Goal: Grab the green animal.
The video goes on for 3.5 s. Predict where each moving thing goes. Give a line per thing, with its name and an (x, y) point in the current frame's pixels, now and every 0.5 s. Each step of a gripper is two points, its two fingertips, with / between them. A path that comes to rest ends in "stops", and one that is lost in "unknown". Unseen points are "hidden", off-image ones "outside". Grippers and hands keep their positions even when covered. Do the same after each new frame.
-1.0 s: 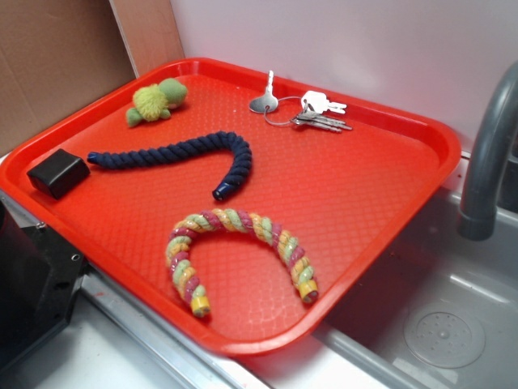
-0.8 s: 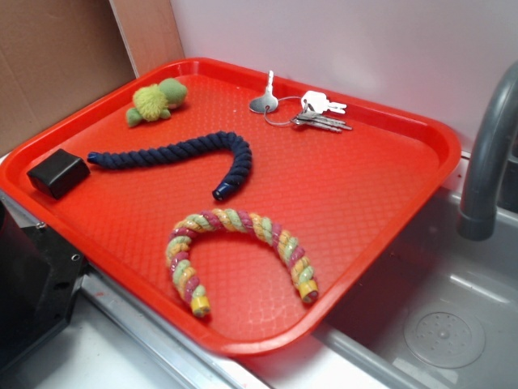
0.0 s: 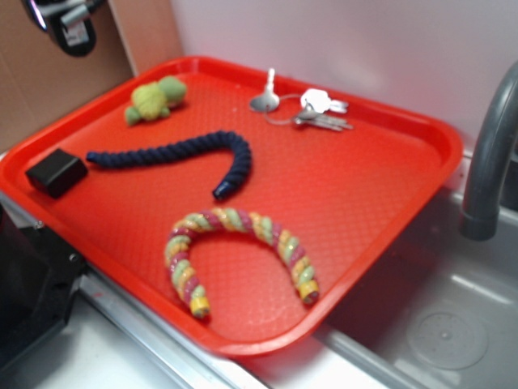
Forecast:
green plush turtle: (156, 101) (156, 101) (156, 101) (156, 101) (156, 101) (156, 101) (135, 93) (69, 64)
robot's right gripper: (59, 36)/(84, 53) (85, 56)/(111, 72) (87, 55)/(113, 73) (133, 82)/(156, 105) (151, 91)/(173, 112) (164, 96)/(185, 116) (159, 101)/(175, 114) (90, 60)/(108, 72)

